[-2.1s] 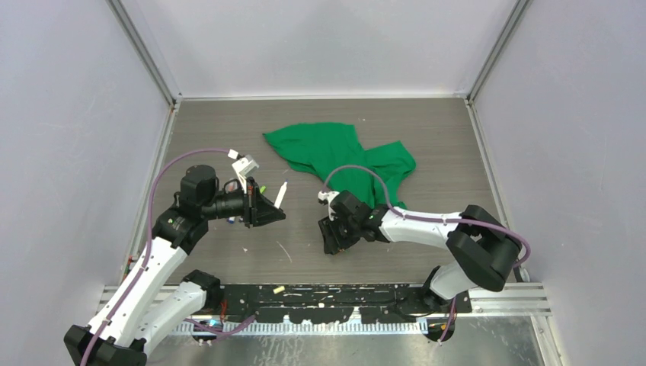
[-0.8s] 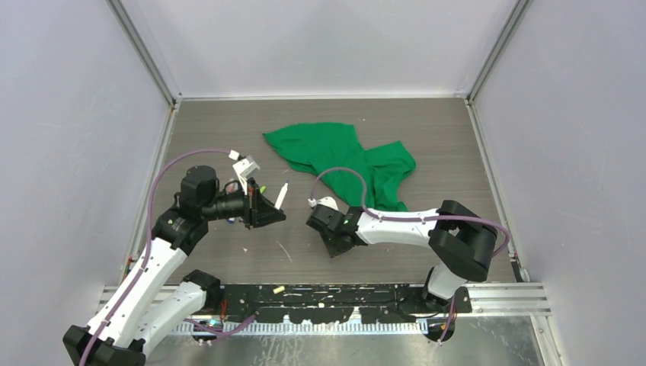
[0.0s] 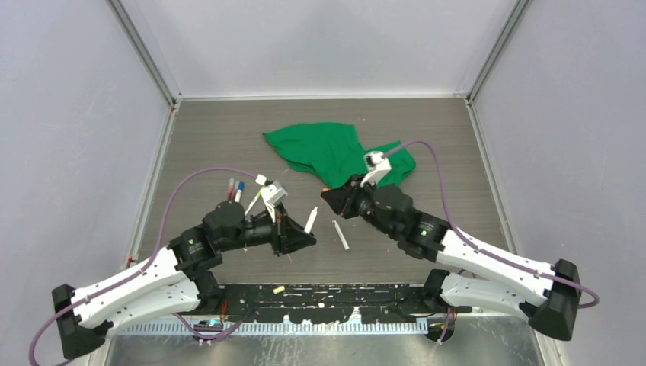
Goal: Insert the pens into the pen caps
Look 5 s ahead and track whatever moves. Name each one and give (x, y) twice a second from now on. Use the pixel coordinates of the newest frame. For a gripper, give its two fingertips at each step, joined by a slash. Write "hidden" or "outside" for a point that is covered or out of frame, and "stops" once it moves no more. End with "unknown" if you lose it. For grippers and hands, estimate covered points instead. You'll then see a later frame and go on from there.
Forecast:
white pen: (309, 223) (317, 221) (323, 219) (321, 219) (320, 218) (319, 218) (317, 219) (315, 220) stops
orange pen cap: (324, 190) (328, 187) (331, 186) (330, 188) (329, 189) (326, 192) (322, 195) (318, 198) (317, 201) stops
robot's left gripper: (314, 235)/(315, 238) (328, 229)/(329, 232) (330, 233)/(332, 236) (329, 233)/(331, 235) (328, 232)/(330, 234) (328, 232)/(330, 234) (326, 231)/(328, 233) (323, 232)/(325, 234) stops
robot's right gripper: (323, 193)/(327, 192) (335, 181)/(337, 181) (330, 183)/(332, 182) (328, 186)/(330, 185) (329, 187)/(330, 186) (325, 188)/(327, 187) (320, 193)/(321, 191) (316, 198)/(318, 197) (313, 203)/(315, 201) stops

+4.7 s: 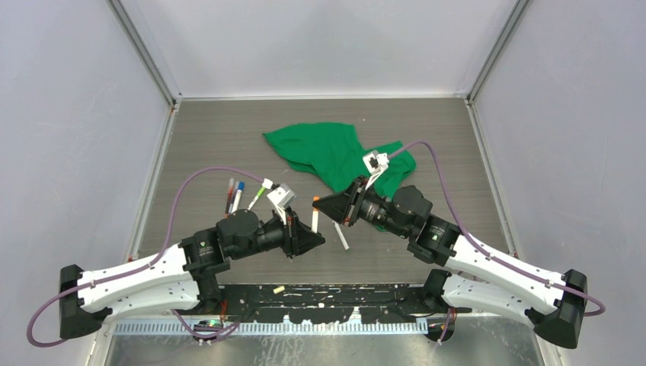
white pen: (314, 223) (311, 224) (309, 226) (306, 229) (301, 232) (296, 234) hidden hidden (303, 235) hidden (304, 230)
orange pen cap: (316, 202) (313, 204) (310, 206) (307, 209) (301, 213) (295, 215) hidden (291, 225) (308, 217) stops
robot's left gripper: (322, 234)/(324, 236) (318, 236)/(321, 238) (316, 237)/(318, 240) (315, 240)/(317, 242) (307, 243)/(309, 245) (296, 245)/(299, 247) (289, 248)/(292, 250) (283, 253)/(286, 255) (303, 243)/(306, 246) (303, 239)/(305, 241) (306, 235)/(308, 237)
robot's right gripper: (314, 203)/(316, 201) (310, 206)/(313, 204) (306, 210)/(309, 208) (305, 213)/(308, 211) (300, 218)/(303, 216) (291, 221)/(295, 219) (288, 226)/(292, 225) (287, 234)/(291, 234) (306, 222)/(310, 222) (304, 222)/(308, 222) (307, 216)/(312, 216)

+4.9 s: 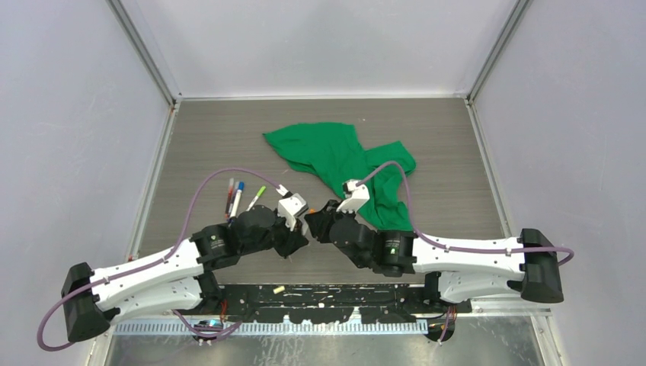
robot's left gripper: (305, 235)/(308, 238) (311, 224)/(314, 227) (314, 227)/(316, 230) (313, 229)/(315, 232) (313, 229)/(315, 232) (313, 230)/(315, 233) (309, 231)/(312, 235) (299, 227)/(302, 229) (294, 226)/(296, 229) (293, 224)/(296, 227) (289, 230)/(292, 232)
robot's right gripper: (307, 217)/(311, 217) (319, 211)/(343, 208) (326, 203)/(353, 196) (301, 207)/(319, 201) (304, 205)/(312, 202) (306, 203)/(310, 202) (303, 206)/(307, 205) (293, 204)/(298, 203) (291, 206)/(296, 206) (293, 205)/(298, 206) (293, 212)/(298, 213)

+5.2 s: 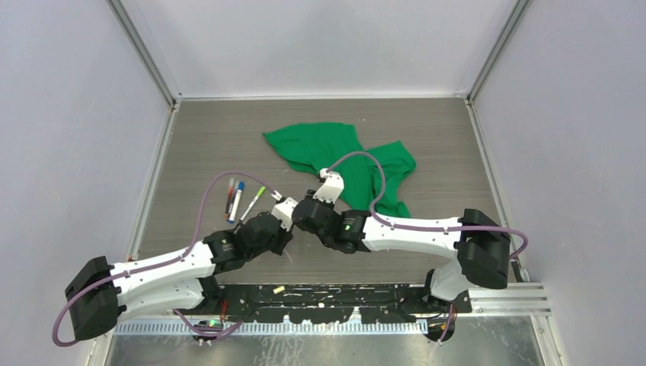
white pen: hidden hidden hidden hidden hidden hidden hidden hidden (292, 205) (275, 206) (262, 206)
robot's left gripper: (290, 231)/(293, 234) (297, 236)/(299, 238) (304, 226)/(307, 229) (302, 226)/(305, 229) (305, 227)/(307, 230) (305, 227)/(308, 230) (309, 225)/(311, 228) (304, 208)/(307, 210) (286, 207)/(289, 209) (264, 218)/(267, 218) (261, 216)/(264, 216)
robot's right gripper: (297, 215)/(302, 215) (305, 217)/(309, 218) (313, 210)/(317, 211) (311, 210)/(315, 211) (313, 211)/(317, 212) (314, 212)/(318, 214) (319, 212)/(323, 213) (315, 215)/(337, 218) (345, 190)/(370, 192) (340, 197)/(362, 195) (338, 206)/(357, 202)

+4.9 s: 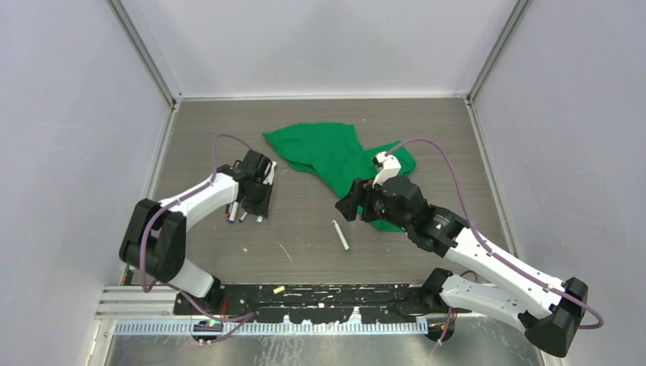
white pen: (262, 206) (261, 206) (261, 206) (261, 204) (263, 201) (237, 168) (231, 172) (232, 177) (236, 176) (271, 179) (329, 204)
orange pen cap: hidden hidden hidden hidden (271, 194) (271, 194) hidden hidden hidden (315, 171) (347, 158)
robot's left gripper: (262, 215)/(266, 216) (259, 219)/(263, 219) (259, 218)/(262, 219) (259, 218)/(262, 219) (263, 210)/(267, 211) (241, 176)/(244, 176) (231, 183)/(235, 183) (233, 186)/(237, 186) (232, 185)/(236, 186) (281, 185)/(284, 186) (334, 212)/(335, 215)
robot's right gripper: (337, 203)/(358, 200) (338, 205)/(357, 201) (339, 207)/(357, 204) (339, 208)/(358, 205) (340, 206)/(358, 205) (309, 206)/(325, 203) (269, 203)/(282, 199) (266, 191)/(276, 188) (273, 191)/(276, 190) (319, 158)/(322, 159) (350, 147)/(351, 148)

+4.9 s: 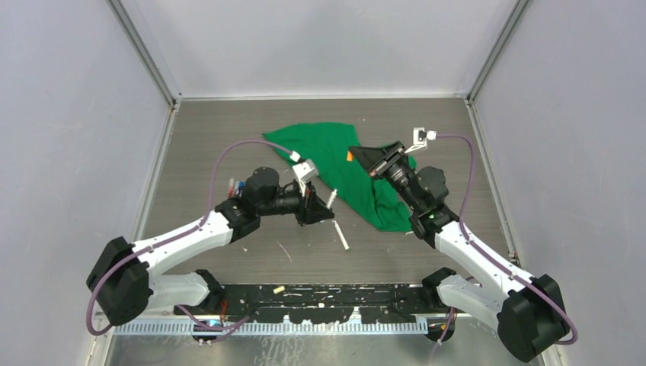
white pen: (329, 204) (330, 200) (329, 196) (331, 196) (331, 196) (328, 194) (324, 192) (322, 195) (320, 201) (320, 204) (317, 211)
orange pen cap: (349, 156) (337, 170) (331, 176) (336, 173) (337, 173) (333, 172) (330, 169) (328, 172) (326, 177) (326, 181) (320, 188)
robot's left gripper: (332, 210)/(333, 213) (334, 206)/(336, 209) (333, 201)/(334, 204) (336, 202)/(337, 205) (336, 203)/(337, 206) (334, 201)/(336, 204) (331, 194)/(331, 196) (331, 199)/(331, 201) (328, 205)/(328, 207) (329, 208)/(328, 209) (324, 215)/(324, 217)
robot's right gripper: (351, 147)/(352, 148) (338, 160)/(339, 161) (331, 166)/(333, 166) (336, 162)/(339, 161) (339, 162)/(341, 162) (335, 163)/(336, 162) (336, 159)/(337, 158) (330, 163)/(331, 162) (325, 169)/(326, 168) (326, 173)/(326, 171) (322, 182)/(322, 180)

